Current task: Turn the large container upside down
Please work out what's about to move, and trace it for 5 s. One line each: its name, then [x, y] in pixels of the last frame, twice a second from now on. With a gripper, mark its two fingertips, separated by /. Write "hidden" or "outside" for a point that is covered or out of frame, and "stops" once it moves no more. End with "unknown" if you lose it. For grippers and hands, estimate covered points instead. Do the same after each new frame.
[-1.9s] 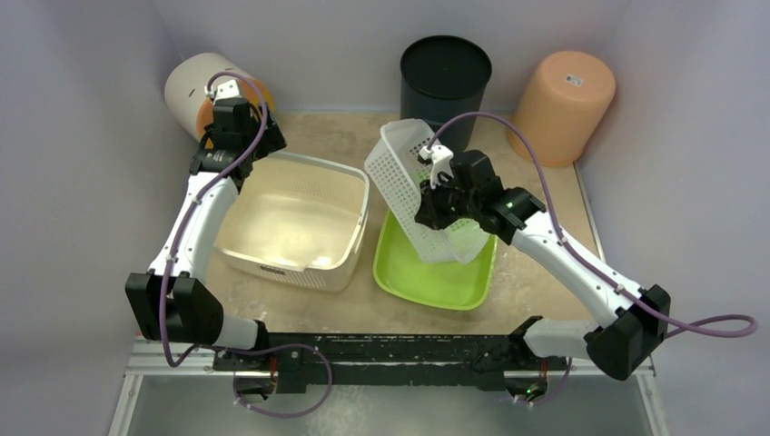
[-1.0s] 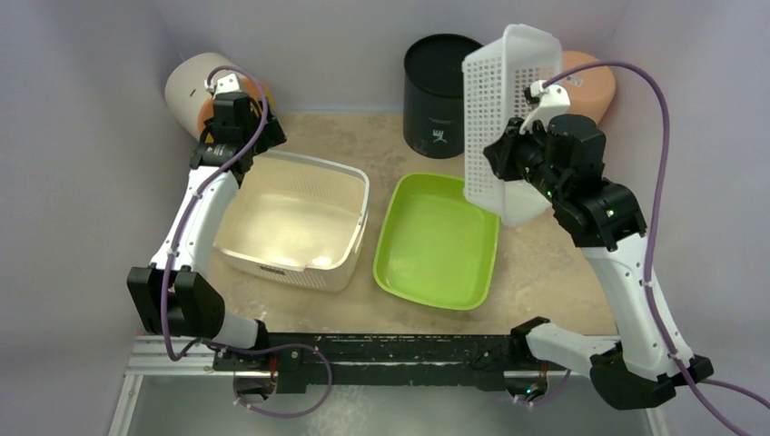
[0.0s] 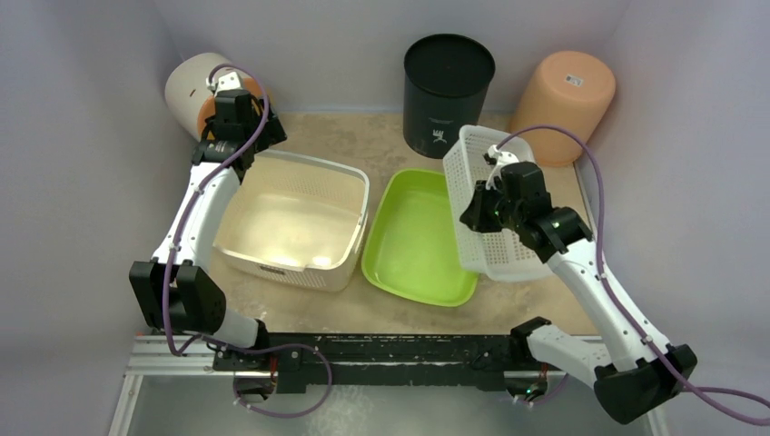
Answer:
large cream laundry basket: [292, 220] [258, 220] [247, 220] [247, 220] [247, 220] [247, 220] [239, 219] [233, 218] stops
white perforated basket: [496, 204] [464, 185] [470, 189] [485, 193] [477, 183] [479, 175] [485, 186] [483, 195] [497, 178] [494, 175] [474, 196]
green plastic tub: [425, 237] [393, 230] [384, 230] [384, 230] [384, 230] [384, 230] [376, 230] [369, 230] stops
black bin: [446, 95] [446, 95] [446, 95] [446, 95] [446, 95] [446, 95] [445, 94] [444, 94] [443, 93] [432, 93] [414, 96]
robot's left gripper: [244, 143]/[277, 130] [242, 143]/[275, 131] [242, 143]/[275, 131] [240, 140]/[274, 127] [244, 135]/[277, 123] [245, 132]/[278, 120] [241, 129]/[274, 117] [240, 128]/[274, 116] [242, 121]/[276, 109] [243, 123]/[277, 112] [244, 128]/[278, 117]
robot's right gripper: [462, 217]/[465, 217] [439, 188]/[442, 188] [467, 193]/[469, 194] [492, 183]/[494, 185] [475, 171]/[475, 172] [481, 173]/[480, 174] [514, 183]/[513, 186] [512, 188]/[511, 191] [520, 168]/[519, 170] [532, 157]/[532, 159] [504, 183]/[510, 198]

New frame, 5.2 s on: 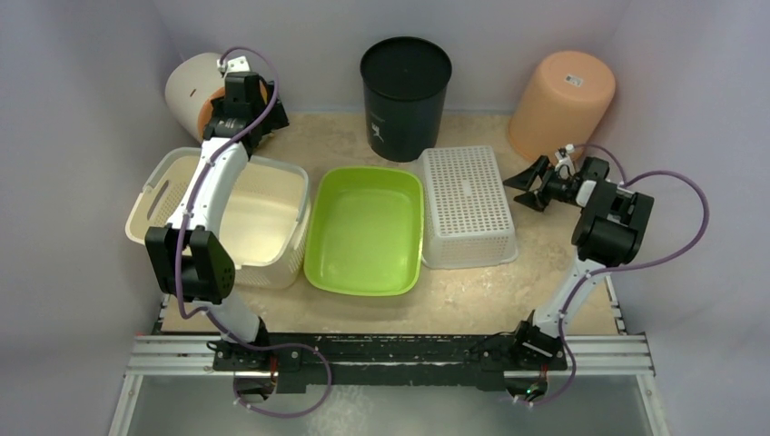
white perforated basket: [468, 207] [468, 207] [468, 207] [468, 207] [468, 207] [468, 207] [485, 210] [535, 218] [549, 220] stops
green plastic tub: [365, 231] [365, 231] [365, 231] [365, 231] [365, 231] [365, 231] [374, 227] [400, 215] [413, 214] [422, 213] [422, 213]
robot's right gripper: [505, 182]/[514, 197] [518, 156]/[540, 167] [453, 137]/[487, 132] [461, 161]/[497, 158] [429, 168]/[453, 163] [408, 167]/[431, 163] [403, 180]/[425, 177] [463, 190]/[489, 193] [489, 195]/[516, 199] [481, 187]/[509, 187] [403, 209]/[427, 194]

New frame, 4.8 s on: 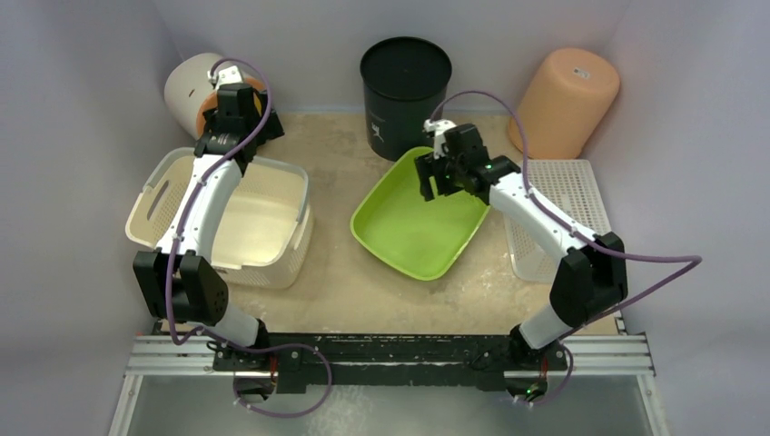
green plastic tub: [422, 213] [422, 213] [422, 213] [422, 213] [418, 204] [390, 172] [368, 172] [368, 181] [379, 175] [370, 193] [366, 199]
robot's left gripper: [238, 138]/[272, 125] [238, 145]/[271, 132] [232, 149]/[267, 134] [232, 151]/[266, 136] [227, 149]/[262, 134] [222, 147]/[258, 132] [220, 146]/[256, 131] [218, 140]/[254, 125] stops
robot's right gripper: [423, 190]/[449, 180] [379, 247]/[397, 227] [384, 271]/[400, 252] [386, 270]/[398, 257] [384, 253]/[386, 251] [352, 182]/[353, 180] [367, 182]/[367, 182] [380, 188]/[379, 188] [426, 169]/[425, 170] [433, 223]/[434, 224] [449, 217]/[454, 219]

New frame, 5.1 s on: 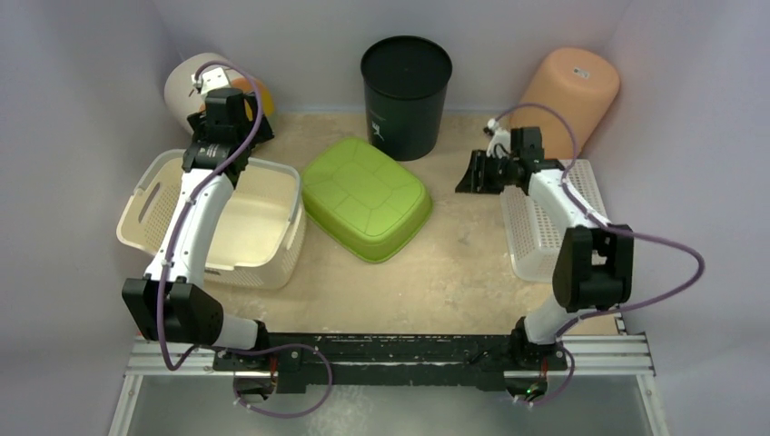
green plastic tub: [366, 199] [366, 199] [366, 199] [373, 201] [392, 207] [431, 217] [441, 217] stops
robot's left gripper: [223, 141]/[259, 127] [227, 142]/[262, 128] [228, 143]/[263, 129] [226, 146]/[261, 133] [226, 147]/[261, 133] [226, 147]/[261, 133] [226, 147]/[261, 133] [228, 152]/[263, 138] [225, 167]/[259, 150] [240, 175]/[262, 154] [255, 165]/[257, 162]
robot's right gripper: [455, 190]/[466, 191] [411, 187]/[429, 179] [370, 191]/[387, 180] [386, 201]/[404, 191] [424, 194]/[444, 188] [462, 184]/[484, 182] [474, 184]/[496, 183] [400, 166]/[420, 158] [372, 170]/[391, 160] [381, 184]/[400, 174] [386, 187]/[405, 176]

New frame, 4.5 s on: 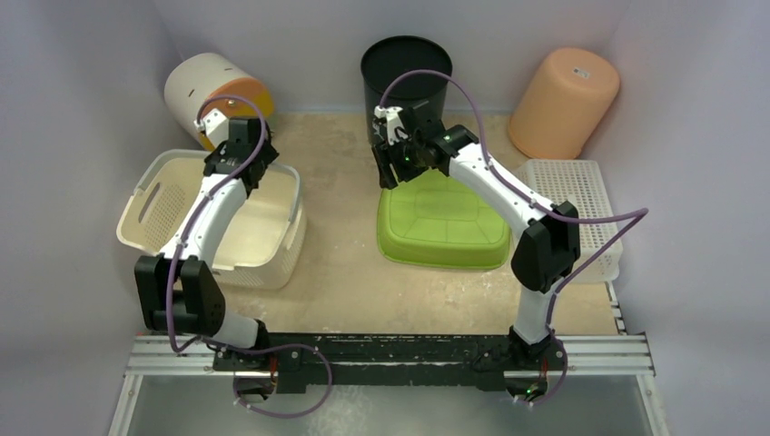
large cream laundry basket: [218, 219] [212, 218] [219, 212] [275, 197] [327, 188] [280, 215] [266, 223] [266, 223] [266, 223] [265, 222] [322, 186]
robot's left gripper: [240, 175]/[262, 154] [255, 165]/[257, 162] [262, 173]/[265, 169] [308, 155]/[311, 152] [349, 141]/[351, 139] [305, 170]/[307, 167] [305, 183]/[323, 167] [315, 187]/[335, 173] [318, 197]/[332, 188] [325, 197]/[328, 195] [351, 162]/[355, 160]
robot's right gripper: [381, 184]/[400, 174] [387, 187]/[405, 176] [403, 182]/[422, 172] [422, 175]/[443, 166] [429, 175]/[450, 166] [429, 177]/[450, 168] [430, 182]/[452, 173] [432, 185]/[453, 176] [435, 192]/[456, 183] [439, 193]/[461, 184] [444, 192]/[466, 183]

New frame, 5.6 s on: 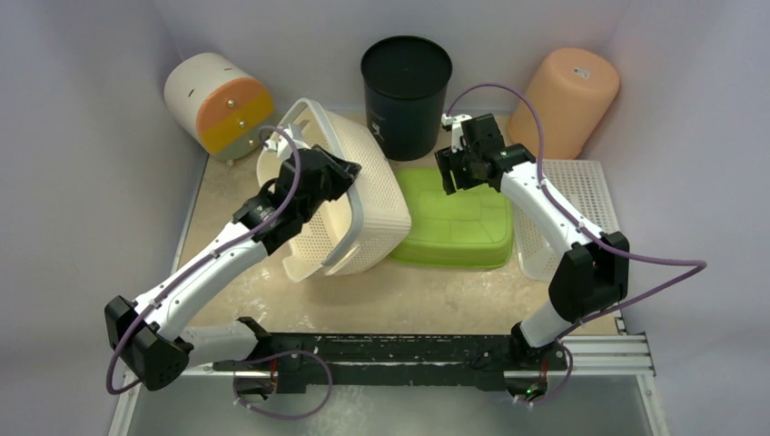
large cream laundry basket: [337, 190] [338, 179] [325, 172] [314, 171] [303, 165] [322, 154] [342, 143] [321, 154] [314, 157] [310, 157] [293, 158]
robot's left gripper: [355, 169]/[357, 166] [334, 160]/[335, 157] [313, 172]/[313, 169] [298, 171]/[299, 168] [285, 168]/[287, 164] [292, 164]/[292, 160] [336, 128]/[335, 126] [312, 154]/[310, 151] [305, 163]/[304, 153] [285, 168]/[288, 157] [252, 174]/[256, 162]
robot's right gripper: [446, 186]/[469, 178] [448, 185]/[471, 177] [448, 188]/[471, 180] [445, 195]/[468, 187] [442, 197]/[464, 190] stops

